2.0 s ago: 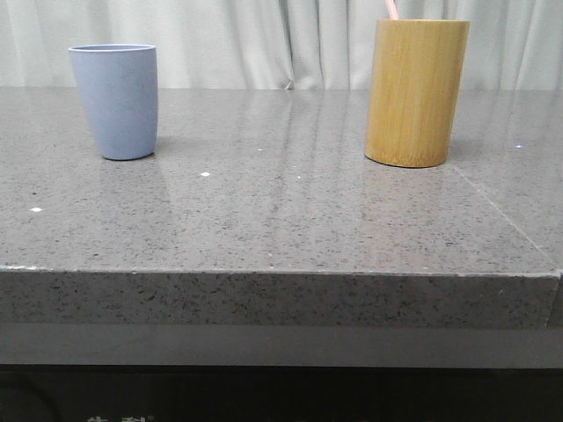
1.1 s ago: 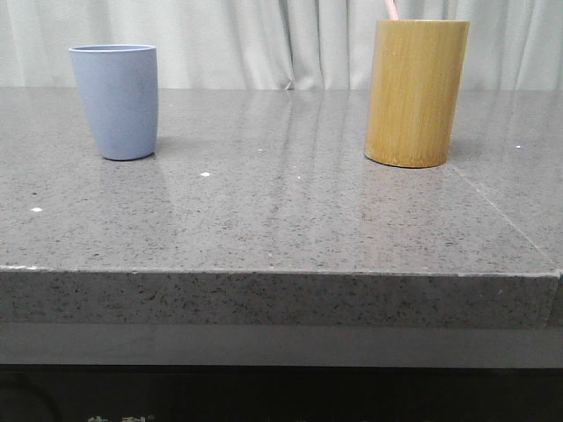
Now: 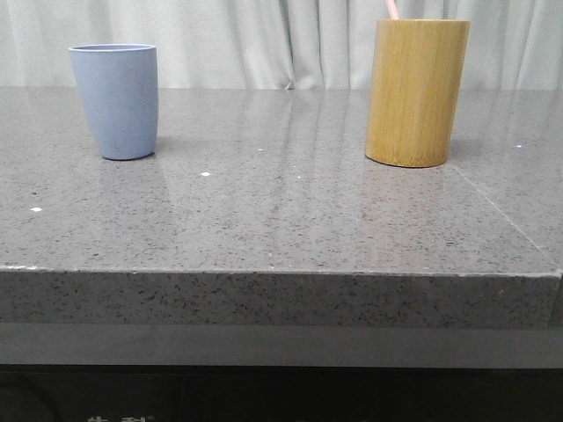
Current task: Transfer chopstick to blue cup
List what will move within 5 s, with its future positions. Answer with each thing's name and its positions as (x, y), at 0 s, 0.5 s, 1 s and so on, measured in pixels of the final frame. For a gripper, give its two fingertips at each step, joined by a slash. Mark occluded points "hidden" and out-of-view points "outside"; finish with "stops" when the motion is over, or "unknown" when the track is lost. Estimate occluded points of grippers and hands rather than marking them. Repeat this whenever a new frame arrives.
blue cup: (117, 101) (117, 101) (117, 101) (117, 101) (117, 101) (117, 101) (117, 101) (115, 101) (113, 100) (149, 79) (213, 43)
black gripper: outside outside outside outside outside outside (115, 25)/(195, 30) (114, 66)/(194, 71) (131, 94)/(168, 97) (180, 69)/(190, 71) (244, 27)/(254, 28)

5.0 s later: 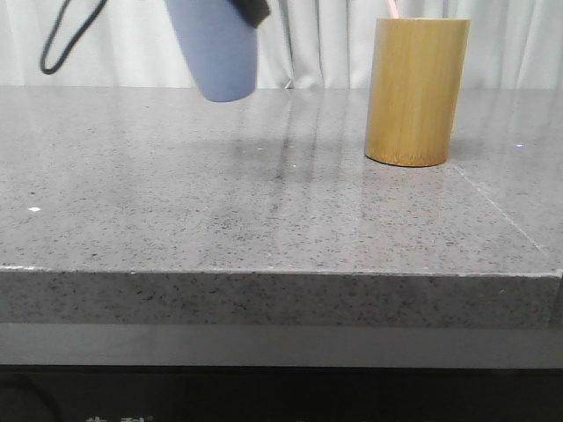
blue cup: (215, 42) (240, 95) (251, 99) (262, 102) (271, 105) stops
black gripper: (245, 25)/(256, 27) (269, 88)/(280, 90) (267, 74)/(294, 77) (265, 58)/(307, 63) (263, 46)/(318, 52) outside outside outside outside outside outside

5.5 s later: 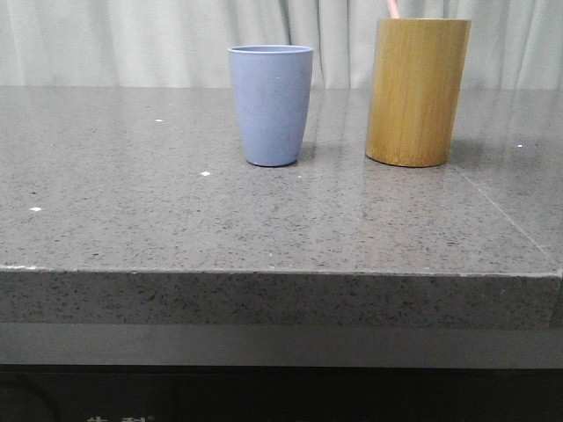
pink chopstick: (406, 63) (403, 63) (399, 62) (409, 49) (427, 29) (446, 9) hidden (262, 9) (261, 37) (258, 58) (253, 65)

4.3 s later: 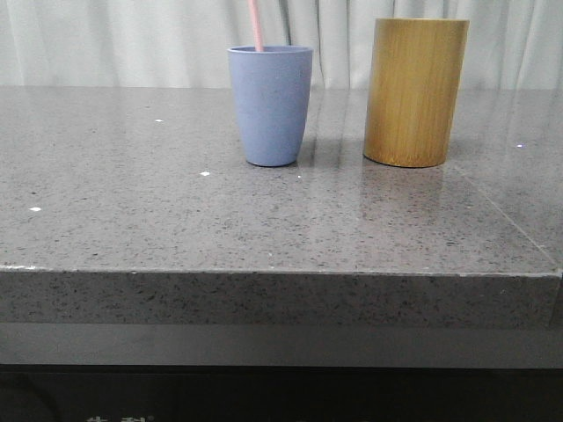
pink chopstick: (260, 55) (253, 65) stops

